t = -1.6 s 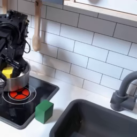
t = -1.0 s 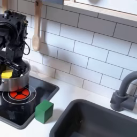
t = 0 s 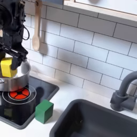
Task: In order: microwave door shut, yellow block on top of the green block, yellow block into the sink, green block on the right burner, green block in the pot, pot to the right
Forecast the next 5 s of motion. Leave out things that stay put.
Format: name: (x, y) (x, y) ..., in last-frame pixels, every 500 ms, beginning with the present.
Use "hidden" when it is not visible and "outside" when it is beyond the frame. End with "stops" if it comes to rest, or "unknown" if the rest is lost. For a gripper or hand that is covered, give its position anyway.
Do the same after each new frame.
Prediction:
yellow block: (9, 67) (14, 69) (20, 71) (25, 79) (31, 85) (37, 90) (40, 94) (42, 97) (43, 96) (43, 96) (43, 98)
gripper: (10, 60) (15, 58) (20, 63) (24, 71) (31, 77) (38, 82) (40, 87) (42, 89) (43, 89) (43, 89) (44, 90)

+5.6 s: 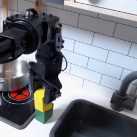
gripper: (44, 93) (43, 94) (46, 86) (41, 78) (31, 76) (19, 80) (18, 86) (24, 90) (41, 96) (36, 95) (37, 96)

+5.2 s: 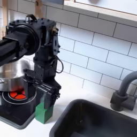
green block: (44, 112) (44, 112) (44, 112) (44, 112) (44, 112) (44, 112) (44, 112) (42, 112) (40, 110) (36, 105) (26, 101)
gripper: (40, 98) (45, 101) (45, 103) (46, 101) (45, 105) (45, 109) (45, 111) (44, 112) (44, 111) (39, 104) (29, 101)

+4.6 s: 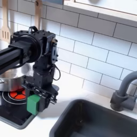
green block: (35, 104) (25, 101) (23, 101) (23, 103) stops
gripper: (37, 103) (27, 100) (25, 99) (24, 100) (25, 98) (25, 92) (20, 86) (18, 84) (19, 83) (22, 83) (22, 90)

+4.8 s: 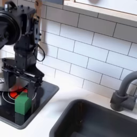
green block: (24, 103) (24, 103) (24, 103) (24, 103) (24, 103) (22, 104) (22, 97) (17, 82) (12, 73) (10, 69) (10, 66)
gripper: (21, 86) (24, 94) (25, 98) (26, 105) (26, 105) (25, 104) (24, 96) (20, 80) (15, 72) (12, 66) (13, 62)

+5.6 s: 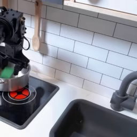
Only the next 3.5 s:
green block: (7, 73) (6, 76) (7, 78) (10, 81) (17, 86) (24, 91) (30, 95) (32, 96)
steel pot: (9, 74) (9, 74) (10, 76) (14, 79) (21, 84) (28, 90) (35, 94) (37, 95)
gripper: (11, 67) (11, 70) (14, 73) (17, 77) (24, 83) (32, 88) (39, 94) (41, 95)

